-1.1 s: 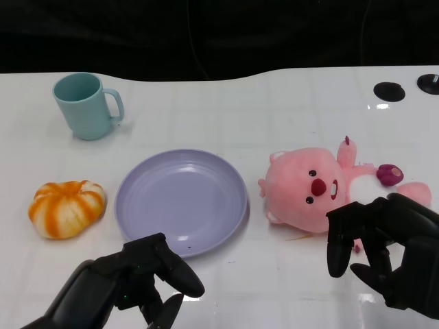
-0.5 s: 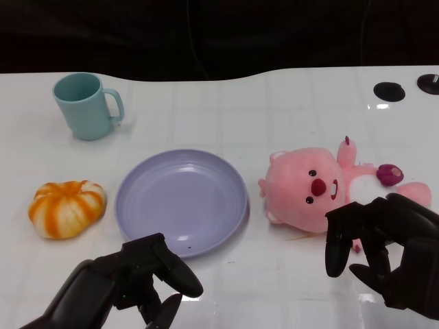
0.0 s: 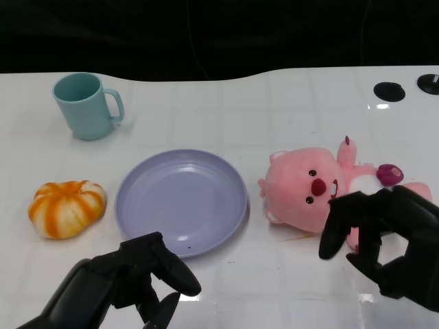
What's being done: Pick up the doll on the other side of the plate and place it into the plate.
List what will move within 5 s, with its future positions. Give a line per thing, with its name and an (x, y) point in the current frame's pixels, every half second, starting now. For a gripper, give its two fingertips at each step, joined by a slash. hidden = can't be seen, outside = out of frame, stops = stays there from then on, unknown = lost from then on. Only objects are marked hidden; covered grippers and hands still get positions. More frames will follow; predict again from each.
pink plush doll: (335, 191) (335, 191) (335, 191) (336, 191) (335, 186) (327, 178) (323, 178) (320, 181) (316, 180) (306, 164) (240, 170)
left gripper: (179, 293)/(198, 293) (178, 293)/(197, 292) (183, 292)/(202, 291) (184, 293)/(202, 292) (176, 299)/(194, 297) (173, 320)/(192, 319) (174, 326)/(194, 325) (176, 328)/(196, 327) (177, 328)/(198, 328) (178, 328)/(199, 328) (191, 328)/(213, 328)
right gripper: (347, 256)/(324, 258) (347, 230)/(331, 170) (347, 236)/(345, 151) (345, 222)/(348, 157) (346, 208)/(350, 157) (334, 196)/(335, 155) (331, 197)/(330, 157) (330, 200)/(328, 160) (329, 199)/(326, 158) (326, 182)/(322, 139) (260, 185)/(254, 140)

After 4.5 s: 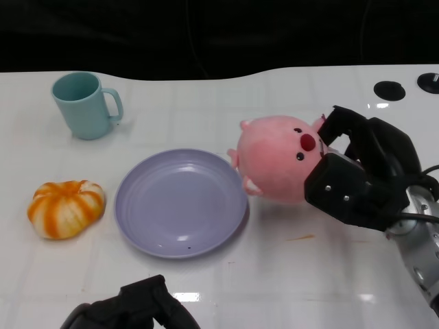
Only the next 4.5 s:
pink plush doll: (306, 164) (240, 170) (192, 178) (181, 183) (187, 180) stops
left gripper: (178, 328)/(199, 328) (191, 328)/(213, 328) (198, 328)/(220, 328) (197, 328)/(219, 328) (201, 328)/(222, 328) (208, 328)/(225, 326) (218, 328)/(225, 317) (218, 323)/(222, 311) (201, 315)/(211, 310) (198, 313)/(210, 309)
right gripper: (326, 182)/(322, 139) (260, 185)/(254, 140) (209, 189)/(204, 145) (190, 190)/(186, 136) (195, 183)/(186, 113) (222, 189)/(206, 137) (283, 221)/(262, 207) (341, 256)/(323, 267) (348, 271)/(333, 284) (349, 274)/(335, 287)

